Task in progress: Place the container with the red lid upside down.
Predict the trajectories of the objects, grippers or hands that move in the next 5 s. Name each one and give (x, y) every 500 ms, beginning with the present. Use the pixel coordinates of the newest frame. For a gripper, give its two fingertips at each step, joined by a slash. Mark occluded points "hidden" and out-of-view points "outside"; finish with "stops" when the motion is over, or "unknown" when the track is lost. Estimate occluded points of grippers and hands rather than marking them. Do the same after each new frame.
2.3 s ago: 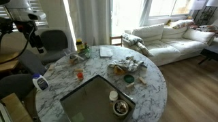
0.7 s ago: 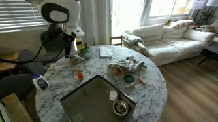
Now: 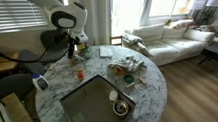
small container with red lid: (80, 76) (80, 76) (80, 76) (80, 76) (80, 76) (80, 76) (81, 75) (81, 78) (81, 80) (82, 80) (83, 80)
gripper: (70, 59)/(71, 51) (71, 66)/(74, 59) (76, 77)/(79, 70) (81, 79)/(83, 72) (81, 79)/(83, 75) (81, 78)/(83, 74) (80, 76)/(83, 73) (81, 78)/(85, 76) (81, 80)/(84, 79) (81, 81)/(85, 79) (83, 80)/(86, 78)

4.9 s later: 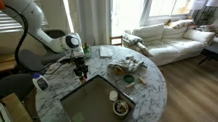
small container with red lid: (83, 80) (82, 80) (81, 80) (81, 80) (81, 80) (81, 80) (81, 80) (82, 79) (86, 77) (86, 74) (89, 75)
gripper: (83, 80)/(86, 78) (81, 80)/(87, 77) (81, 79)/(88, 75) (81, 78)/(89, 73) (80, 78)/(87, 72) (80, 82)/(89, 77) (80, 82)/(89, 78) (83, 82)/(88, 79) (84, 80)/(89, 78) (85, 77)/(90, 76) (87, 79)/(93, 77)

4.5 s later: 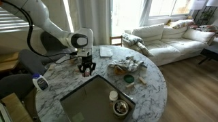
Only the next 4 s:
small container with red lid: (87, 74) (89, 76) (91, 77) (93, 77) stops
gripper: (85, 77)/(90, 76) (87, 79)/(93, 78) (90, 79)/(96, 77) (93, 79)/(98, 76) (91, 78)/(97, 75) (90, 76)/(99, 72) (93, 72)/(101, 67) (92, 69)/(98, 65) (90, 69)/(92, 65)

